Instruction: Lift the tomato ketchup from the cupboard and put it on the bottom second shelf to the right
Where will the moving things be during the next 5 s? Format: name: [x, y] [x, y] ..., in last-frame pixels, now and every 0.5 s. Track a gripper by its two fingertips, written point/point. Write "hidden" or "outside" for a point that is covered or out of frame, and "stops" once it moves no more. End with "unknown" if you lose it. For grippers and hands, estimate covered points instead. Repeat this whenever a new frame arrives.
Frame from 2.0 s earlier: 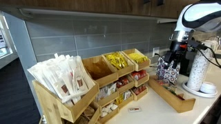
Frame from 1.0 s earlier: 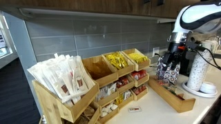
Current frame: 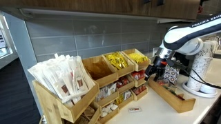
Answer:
gripper: [154, 81]/[146, 81] [155, 86]/[145, 85] [152, 95]/[140, 91] [148, 98]/[137, 91] [148, 98]/[137, 91] [148, 100]/[137, 93] [151, 107]/[139, 99] [149, 110]/[139, 102] [145, 112]/[139, 107] [142, 110]/[137, 105] [140, 109]/[138, 107]

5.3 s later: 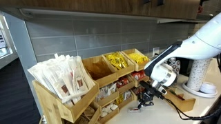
gripper: [139, 108]/[139, 108] [140, 109]/[137, 107] [142, 112]/[135, 105] [143, 113]/[134, 106] [138, 111]/[136, 109] [137, 110]/[137, 110] [140, 111]/[135, 107] [144, 115]/[134, 106] [141, 116]/[134, 109] [138, 114]/[137, 113] [137, 113]/[137, 113]

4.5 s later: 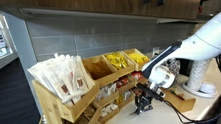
white ketchup packet: [134, 114] [134, 114] [132, 108] [130, 103] [129, 99] [128, 97] [128, 95] stops
gripper: [138, 115]/[136, 113] [137, 113]/[137, 113] [135, 106]/[135, 106] [133, 101]/[133, 100] [132, 97]/[132, 97] [132, 95]/[132, 95] [131, 93]/[131, 93] [130, 91]/[130, 91] [133, 93]/[133, 93] [130, 93]/[130, 93] [131, 92]/[131, 92]

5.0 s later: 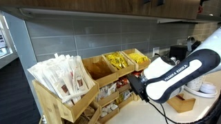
gripper: [131, 92]/[131, 92] [130, 94]/[130, 94] [129, 95]/[129, 95] [128, 95]/[128, 95] [130, 98]/[128, 96] [133, 102]/[126, 94] [135, 104]/[127, 94] [135, 102]/[126, 93] [133, 102]/[124, 94] [135, 102]/[125, 95] [136, 100]/[126, 94]

